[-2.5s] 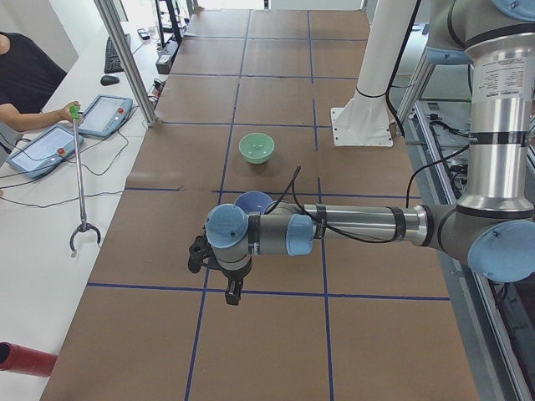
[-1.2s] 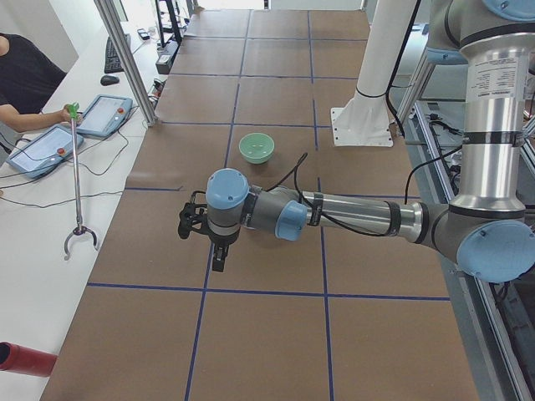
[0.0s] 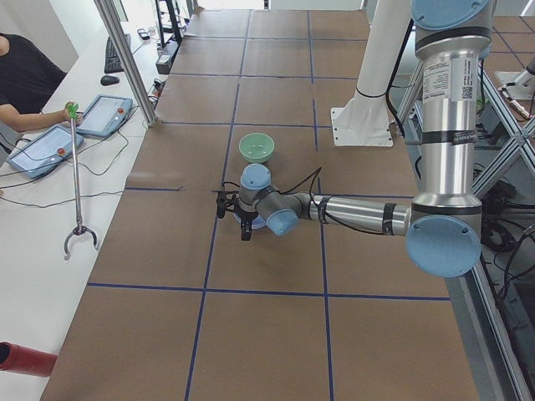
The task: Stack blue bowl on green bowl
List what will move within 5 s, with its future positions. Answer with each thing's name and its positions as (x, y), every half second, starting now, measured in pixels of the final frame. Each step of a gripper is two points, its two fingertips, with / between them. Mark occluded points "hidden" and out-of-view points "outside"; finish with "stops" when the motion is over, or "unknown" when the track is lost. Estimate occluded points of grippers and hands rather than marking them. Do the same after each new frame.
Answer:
blue bowl: (253, 209) (253, 209) (254, 209) (256, 209) (258, 201) (262, 182) (266, 163) (261, 143) (260, 132) (259, 134) (257, 140)
robot's left gripper: (244, 237)/(244, 216) (247, 239)/(248, 218) (250, 239)/(251, 220) (254, 232)/(254, 230) (269, 215)/(269, 214) (271, 202)/(271, 201) (265, 183)/(265, 182) (262, 156)/(262, 155) (261, 145)/(261, 144) (258, 148)/(258, 147) (257, 151)/(257, 150)

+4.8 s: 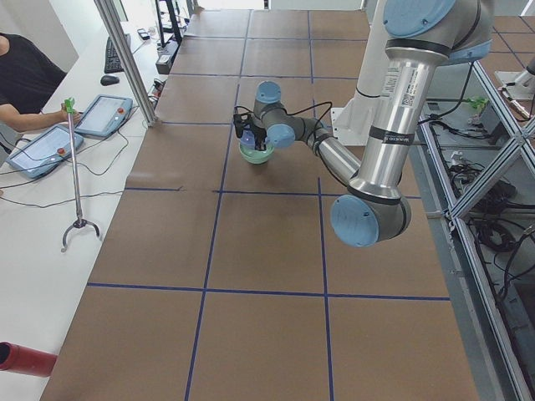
robot's left gripper: (257, 149)/(257, 149) (257, 156)/(256, 151) (257, 160)/(255, 141) (248, 158)/(250, 138) (227, 193)/(239, 173) (223, 249)/(236, 226) (234, 294)/(242, 265) (247, 298)/(251, 267) stops

